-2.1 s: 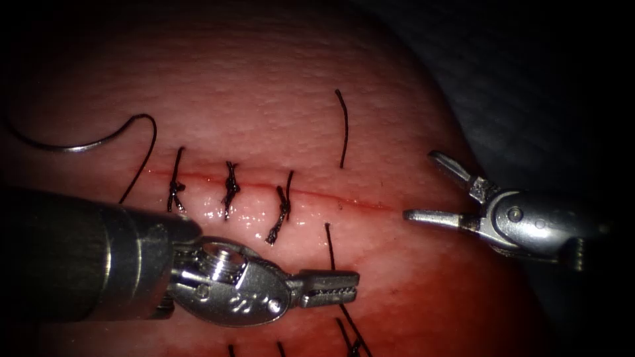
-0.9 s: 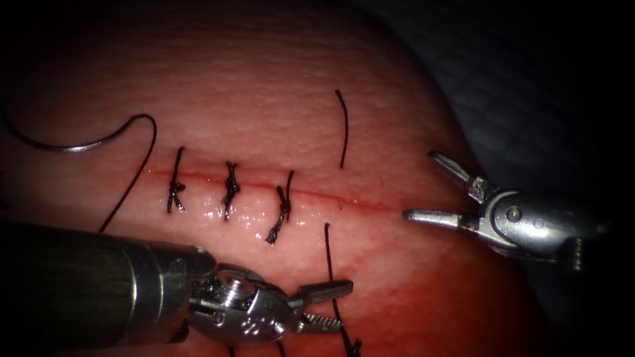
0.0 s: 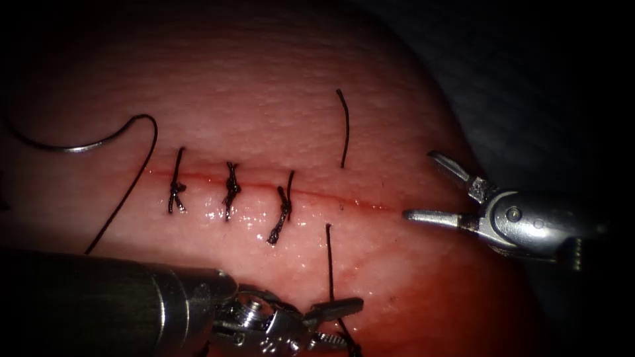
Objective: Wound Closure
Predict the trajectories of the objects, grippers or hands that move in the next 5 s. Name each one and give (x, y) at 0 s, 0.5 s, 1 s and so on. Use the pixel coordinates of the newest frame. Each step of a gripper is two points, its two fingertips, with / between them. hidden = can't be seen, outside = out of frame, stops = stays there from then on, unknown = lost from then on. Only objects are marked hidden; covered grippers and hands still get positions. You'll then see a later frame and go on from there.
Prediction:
black suture thread: (330, 256) (334, 256) (334, 258) (336, 258) (342, 258) (345, 258) (342, 258) (336, 258) stops
left gripper: (362, 303)/(347, 342) (380, 300)/(367, 339) (394, 315)/(385, 350) (396, 321)/(387, 356) (394, 311)/(388, 350) (399, 310)/(394, 343) (393, 309)/(389, 339) (354, 310)/(349, 340) (340, 305)/(335, 336) (354, 296)/(346, 328) (368, 299)/(362, 323)

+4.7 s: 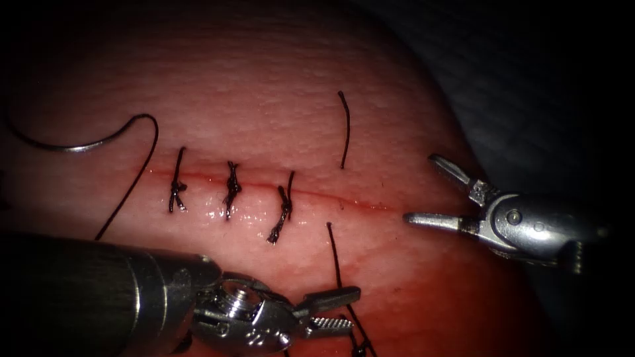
black suture thread: (335, 258) (333, 258) (336, 257) (345, 253) (343, 247) (351, 244) (361, 240) (367, 235) (369, 232) (372, 232) (376, 233)
left gripper: (359, 293)/(351, 325) (374, 303)/(369, 322) (386, 296)/(383, 307) (392, 267)/(388, 280) (387, 260)/(383, 274) (386, 245)/(375, 286) (392, 243)/(370, 320) (402, 284)/(383, 348) (407, 310)/(393, 356) (410, 323)/(397, 356) (414, 341)/(405, 356)
right gripper: (431, 157)/(405, 218) (431, 157)/(405, 218) (411, 164)/(391, 227) (359, 180)/(350, 245) (312, 189)/(311, 240) (323, 195)/(322, 207) (339, 171)/(338, 181) (342, 156)/(341, 167) (339, 150)/(338, 161) stops

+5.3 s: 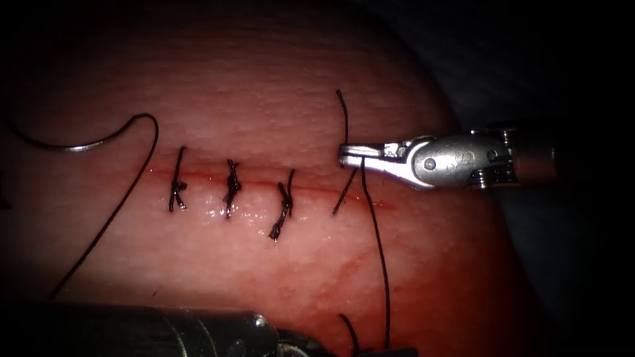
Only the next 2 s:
black suture thread: (378, 234) (380, 238) (314, 250) (259, 227) (207, 195)
left gripper: (417, 354)/(411, 356) (388, 337)/(384, 350) (320, 313)/(318, 328) (253, 283)/(251, 299) (185, 252)/(184, 270)
right gripper: (340, 149)/(339, 161) (344, 156)/(343, 166) (346, 191)/(345, 201) (379, 190)/(375, 223) (419, 179)/(413, 240)

